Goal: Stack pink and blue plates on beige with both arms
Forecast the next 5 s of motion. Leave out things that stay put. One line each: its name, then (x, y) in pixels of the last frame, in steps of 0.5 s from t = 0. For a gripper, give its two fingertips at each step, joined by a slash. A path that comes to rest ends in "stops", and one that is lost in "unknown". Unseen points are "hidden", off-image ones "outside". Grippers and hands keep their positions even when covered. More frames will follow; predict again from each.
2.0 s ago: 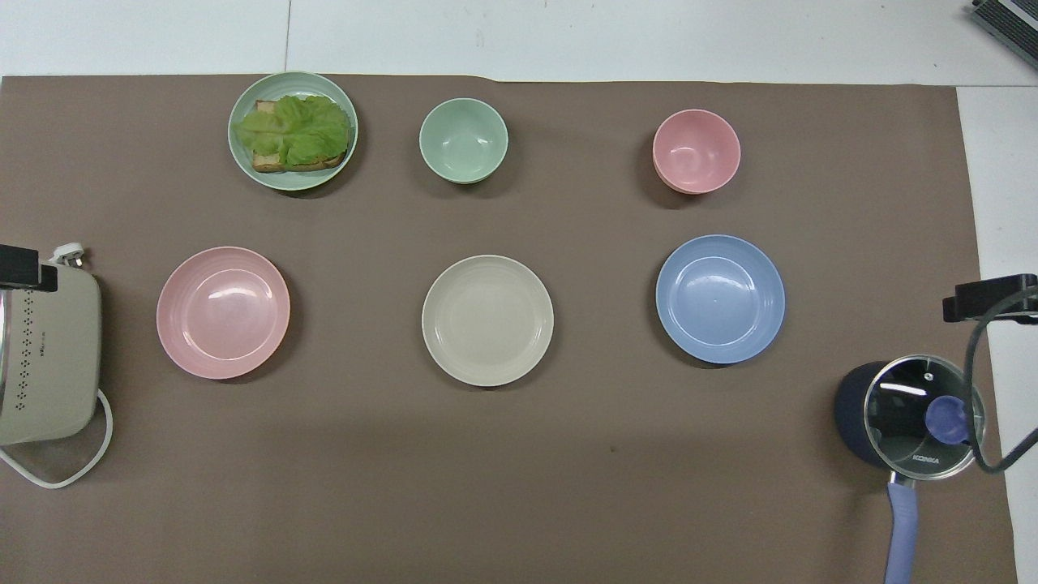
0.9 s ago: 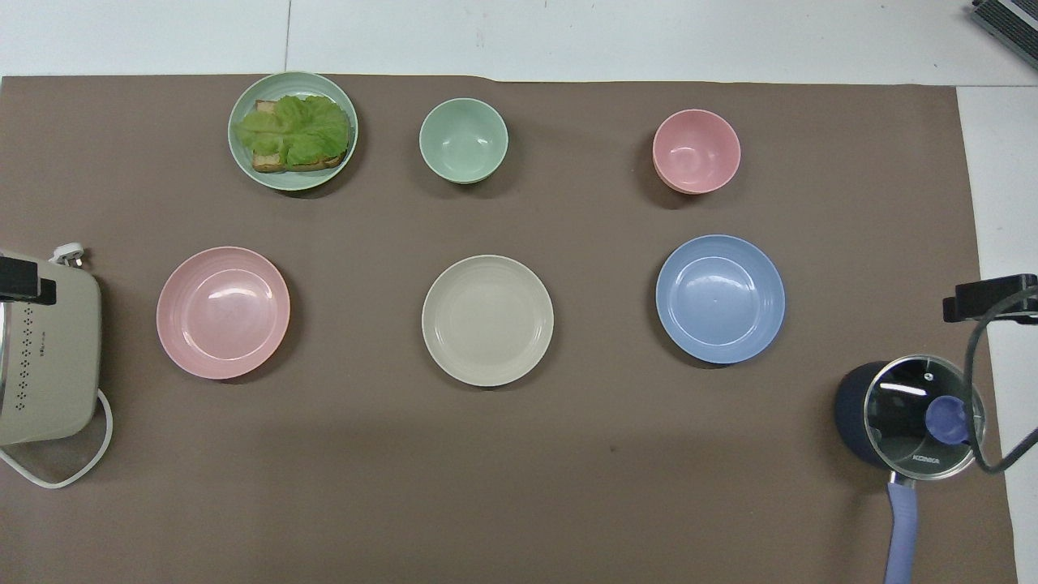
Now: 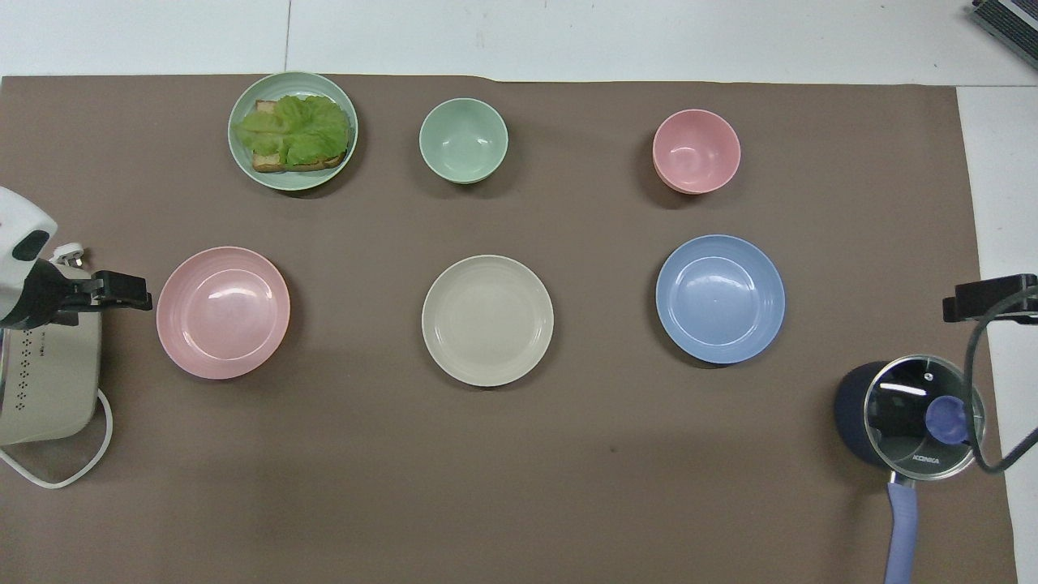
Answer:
pink plate: (224, 313) (224, 313) (224, 313) (225, 312) (232, 308) (233, 308) (269, 306) (368, 307) (447, 316) (483, 316) (486, 318)
robot's left gripper: (142, 300)/(71, 315) (179, 300)/(118, 315) (186, 306)/(128, 320) (180, 313)/(147, 321) (167, 318)/(163, 318) (160, 317)/(157, 318) (189, 313)/(186, 314) (303, 322)/(300, 323) (377, 326)/(374, 327) (425, 324)/(422, 325) (432, 319)/(414, 324)

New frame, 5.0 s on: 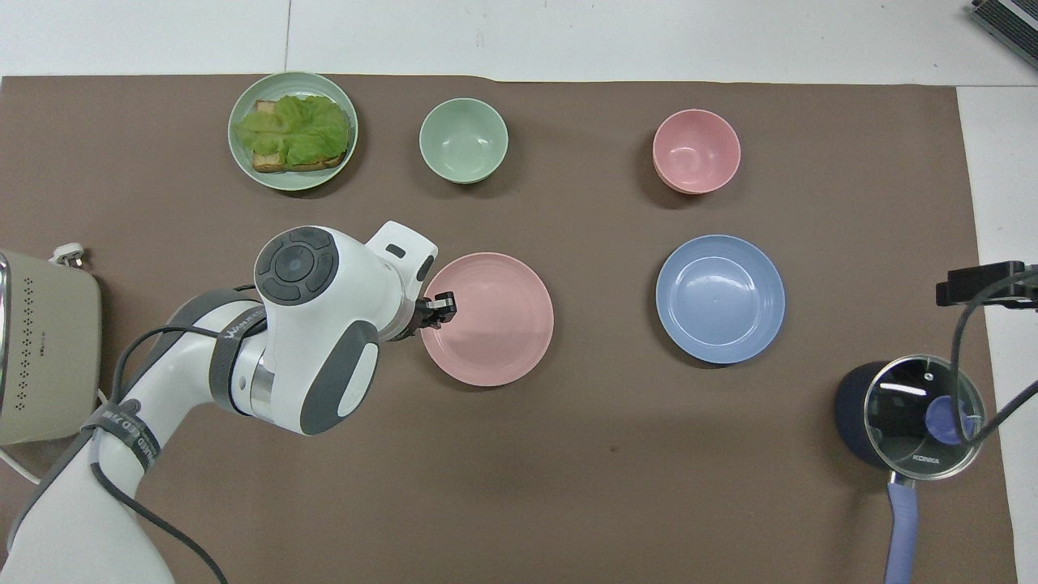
blue plate: (720, 298) (720, 298) (720, 298) (720, 298) (720, 298) (720, 298) (719, 298) (717, 297) (715, 288) (677, 284) (589, 292)
robot's left gripper: (433, 319)/(413, 325) (423, 313)/(364, 327) (297, 288)/(232, 297) (206, 277)/(133, 282) (151, 283)/(65, 287) (128, 280)/(37, 285) stops
robot's right gripper: outside/(945, 294) (1017, 301)/(928, 296) (919, 284)/(844, 282) (852, 277)/(790, 280) (815, 290)/(759, 291) (808, 292)/(755, 292) (787, 298)/(760, 298) (776, 295)/(772, 295) (790, 279)/(787, 279) (762, 269)/(759, 269) (667, 285)/(664, 285)

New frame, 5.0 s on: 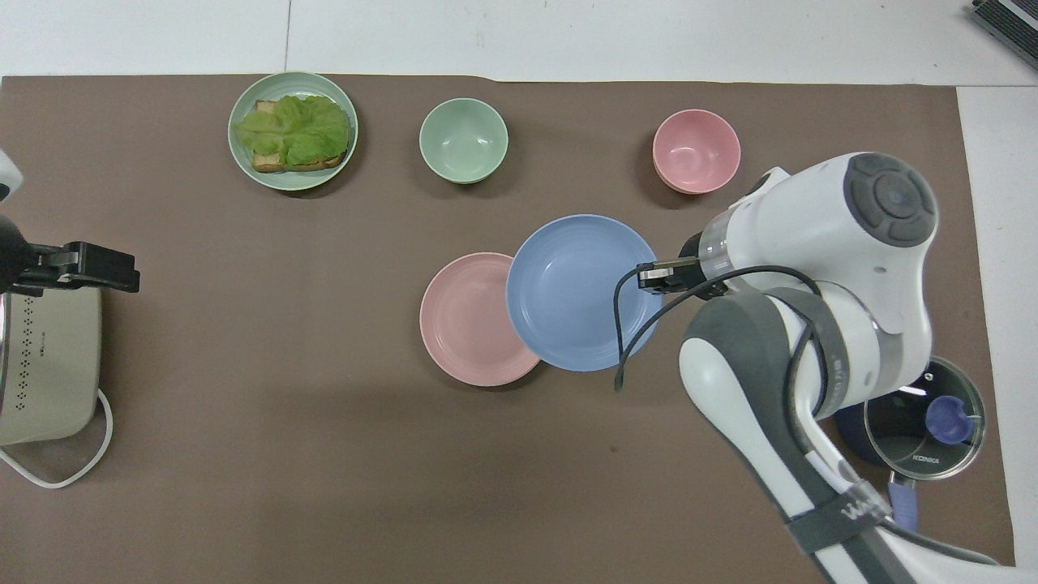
blue plate: (586, 292) (503, 300) (493, 311) stops
robot's right gripper: (662, 286)/(659, 286) (575, 295)/(572, 295) (560, 307)/(557, 307) (560, 311)/(557, 311) (554, 313)/(551, 314) (576, 305)/(531, 307) (669, 265)/(607, 259) (782, 260)/(712, 249) (915, 280)/(834, 264) (1004, 299)/(911, 283) (1027, 308)/(936, 297)

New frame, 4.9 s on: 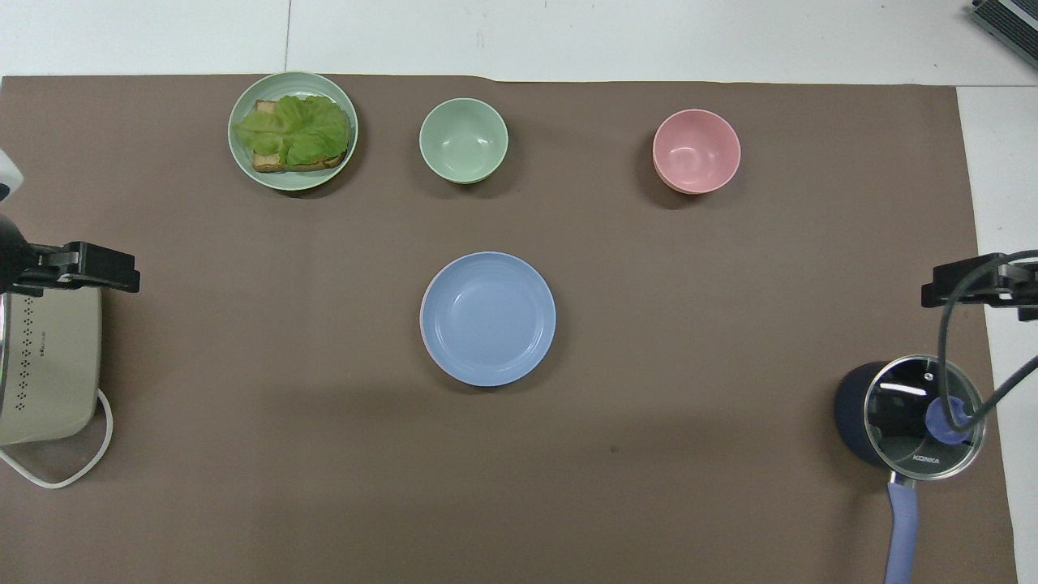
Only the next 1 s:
robot's right gripper: (1022, 309)/(930, 296) outside/(949, 293) (1036, 300)/(943, 294)

